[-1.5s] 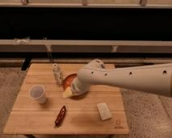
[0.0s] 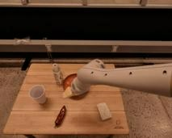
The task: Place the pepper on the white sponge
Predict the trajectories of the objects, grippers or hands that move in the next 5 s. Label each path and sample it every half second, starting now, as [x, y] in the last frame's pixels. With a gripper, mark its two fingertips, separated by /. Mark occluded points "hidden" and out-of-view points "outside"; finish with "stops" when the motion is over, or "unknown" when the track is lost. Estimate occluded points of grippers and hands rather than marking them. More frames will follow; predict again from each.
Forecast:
dark red pepper: [60, 116] [60, 116] [60, 116] [60, 116] [60, 116] [60, 116] [60, 116] [62, 118] [62, 119] [74, 113] [87, 108]
robot's right gripper: [64, 98]/[82, 91] [64, 98]/[82, 91] [64, 98]/[82, 91] [53, 108]/[73, 98] [46, 117]/[66, 108] [47, 118]/[66, 110] [50, 118]/[67, 111] [58, 115]/[64, 113] [60, 114]/[61, 113] [73, 107]/[74, 107] [86, 101]/[87, 101]

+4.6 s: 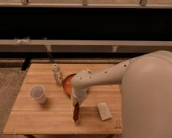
dark red pepper: [77, 111] [89, 107] [97, 107] [102, 107] [105, 108] [106, 109] [104, 110] [105, 111] stops
robot's right gripper: [76, 105]/[77, 105] [88, 100]/[89, 100] [97, 100]/[98, 100] [102, 100]/[103, 101] [105, 102]/[106, 102] [104, 103]/[109, 104] [96, 103]/[111, 104] [95, 104]/[110, 105] [94, 104]/[109, 105] [92, 102]/[107, 102] [90, 99]/[106, 98]

